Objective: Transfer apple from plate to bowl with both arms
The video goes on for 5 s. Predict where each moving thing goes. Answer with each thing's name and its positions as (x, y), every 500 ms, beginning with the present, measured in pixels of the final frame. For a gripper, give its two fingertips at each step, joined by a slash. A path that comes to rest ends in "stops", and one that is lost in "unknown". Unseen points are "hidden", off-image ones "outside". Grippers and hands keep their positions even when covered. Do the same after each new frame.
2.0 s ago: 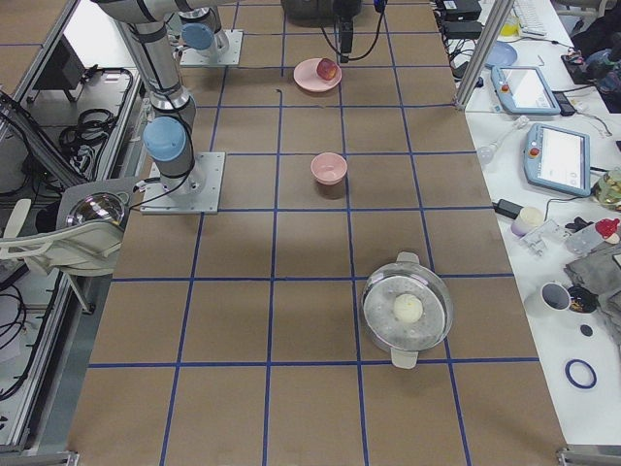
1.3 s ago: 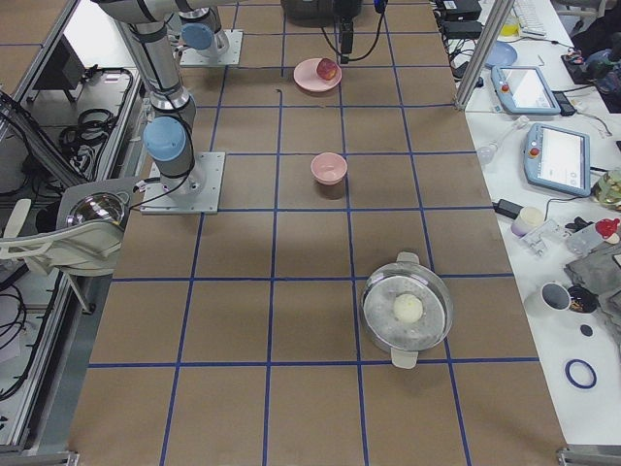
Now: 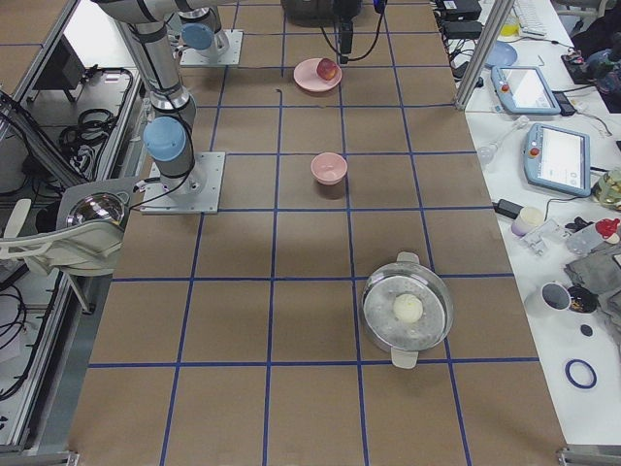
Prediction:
left gripper: outside outside outside outside outside outside (337, 28)/(331, 18) (336, 39)/(329, 29) (334, 57)/(326, 47) (333, 76)/(323, 65) (337, 72)/(329, 61)
right gripper: (343, 64)/(343, 58) (343, 64)/(343, 58) (343, 65)/(343, 59) (343, 67)/(343, 61) (345, 69)/(345, 64) (346, 85)/(346, 79) (348, 112)/(348, 106) (345, 139)/(345, 131) (336, 165)/(336, 157) (328, 190)/(328, 181) (329, 175)/(329, 168)

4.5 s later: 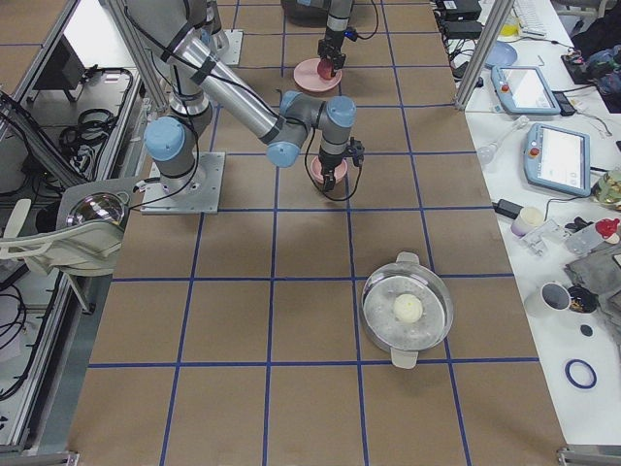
red apple: (327, 69) (332, 66) (336, 63) (339, 61) hidden hidden hidden (331, 84) (330, 96) (328, 107) (326, 115)
small pink bowl: (329, 169) (329, 157) (330, 145) (329, 136) (328, 129) (326, 122) stops
left gripper: (333, 76)/(323, 65) (337, 72)/(329, 62) (341, 69)/(335, 58) (341, 69)/(336, 59) (337, 74)/(332, 63) (333, 79)/(327, 68) (334, 84)/(327, 73) (336, 91)/(329, 79) (335, 102)/(328, 90) (334, 114)/(327, 102) (333, 120)/(326, 107)
right gripper: (328, 190)/(328, 182) (329, 176)/(329, 168) (329, 161)/(329, 155) (329, 151)/(329, 145) (327, 145)/(327, 138) (326, 139)/(326, 131) (331, 119)/(331, 112) (339, 97)/(339, 90) (342, 86)/(342, 80) (346, 76)/(346, 70) (348, 69)/(348, 64)

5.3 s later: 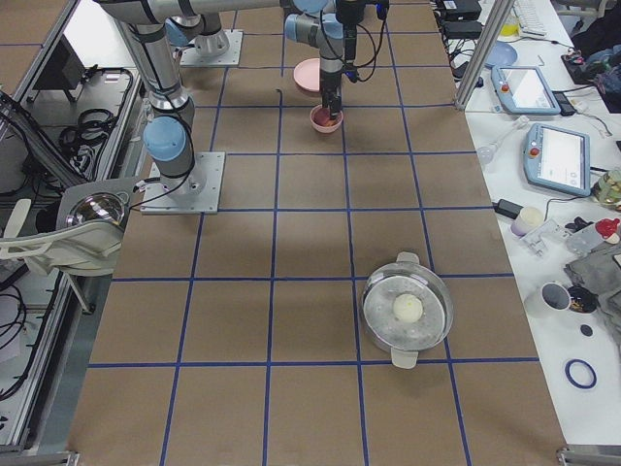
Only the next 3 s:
left gripper: (333, 119)/(325, 107) (335, 97)/(328, 84) (337, 75)/(331, 62) outside outside outside outside

